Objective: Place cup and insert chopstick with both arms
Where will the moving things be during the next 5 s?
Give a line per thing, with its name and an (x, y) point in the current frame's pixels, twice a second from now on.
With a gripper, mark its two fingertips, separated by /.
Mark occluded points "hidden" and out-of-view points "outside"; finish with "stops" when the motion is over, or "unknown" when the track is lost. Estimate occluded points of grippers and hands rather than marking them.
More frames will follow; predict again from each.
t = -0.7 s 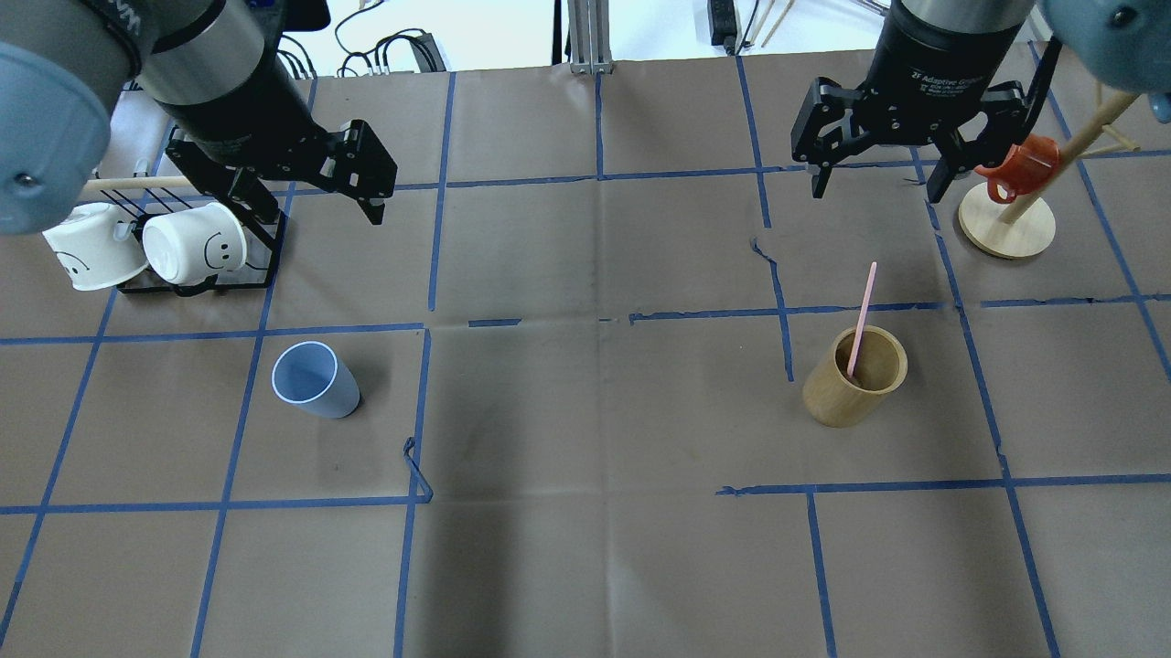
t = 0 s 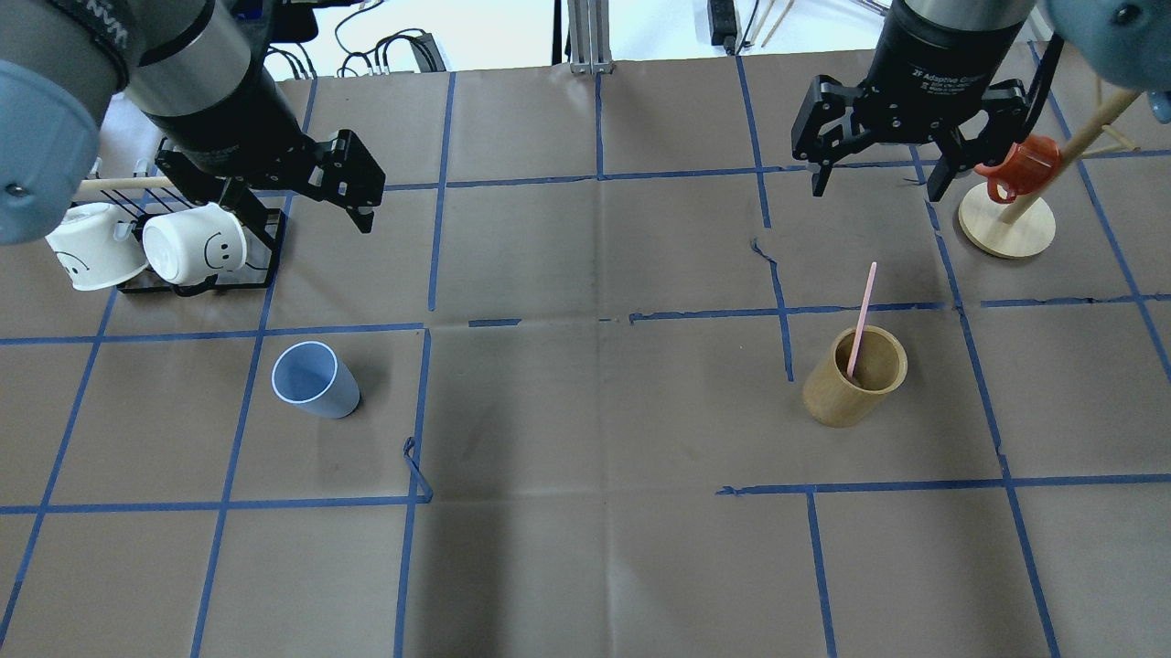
light blue cup: (317, 380) (317, 380) (317, 380) (317, 380) (377, 341) (478, 294) (577, 285) (593, 289) stops
pink chopstick: (858, 333) (858, 333) (858, 333) (858, 333) (858, 333) (857, 332) (857, 324) (876, 289) (906, 232) (843, 213) (728, 194)
robot's left gripper: (267, 225)/(364, 226) (257, 293)/(341, 291) (292, 358)/(360, 354) (333, 372)/(361, 371) (369, 333)/(373, 333) (509, 270)/(513, 269) (600, 266)/(603, 265) (587, 274)/(624, 262) (504, 228)/(580, 214) (337, 211)/(431, 209) (284, 218)/(381, 224)
robot's right gripper: (820, 189)/(926, 194) (835, 190)/(940, 194) (888, 187)/(988, 194) (842, 229)/(928, 234) (828, 260)/(910, 264) (839, 272)/(896, 275) (866, 267)/(871, 267) (888, 215)/(894, 215) (930, 139)/(937, 139) (889, 136)/(895, 137) (734, 129)/(740, 131)

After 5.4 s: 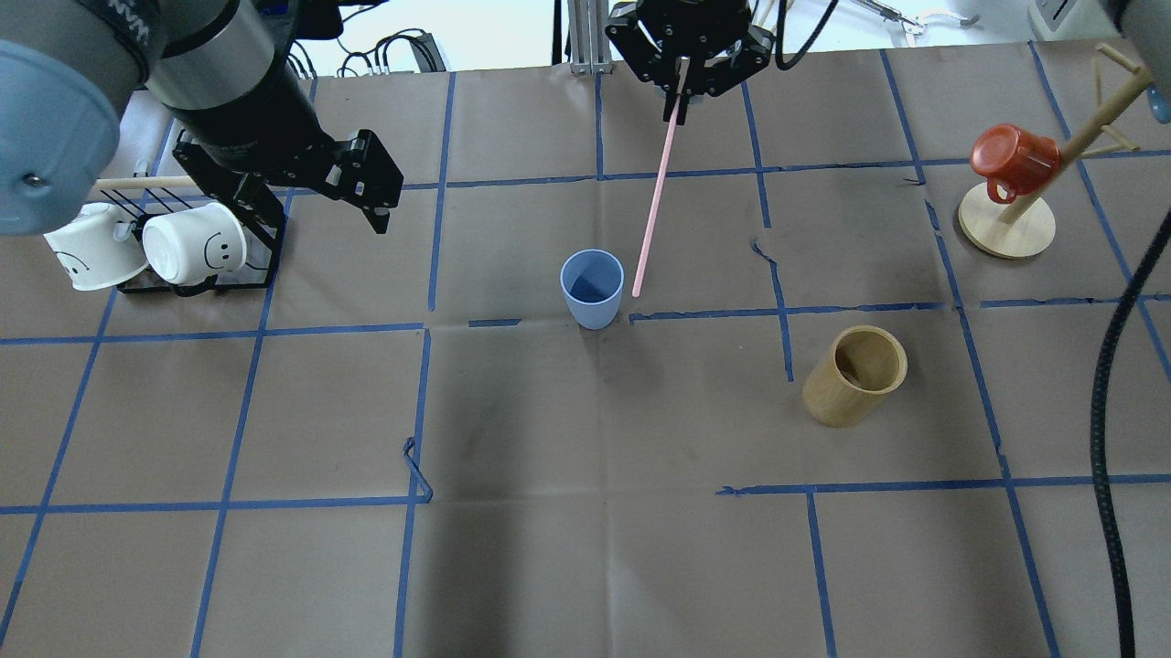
pink chopstick: (661, 177) (610, 172) (593, 191) (596, 220) (597, 240) (585, 236) (602, 244) stops
robot's right gripper: (650, 111)/(656, 112) (598, 124)/(604, 125) (594, 136)/(599, 137) (597, 170)/(602, 170) (597, 192)/(603, 192) (573, 184)/(622, 187) (566, 165)/(645, 171) (680, 141)/(771, 143) (797, 202)/(900, 206) (806, 211)/(908, 218) (809, 193)/(913, 200)

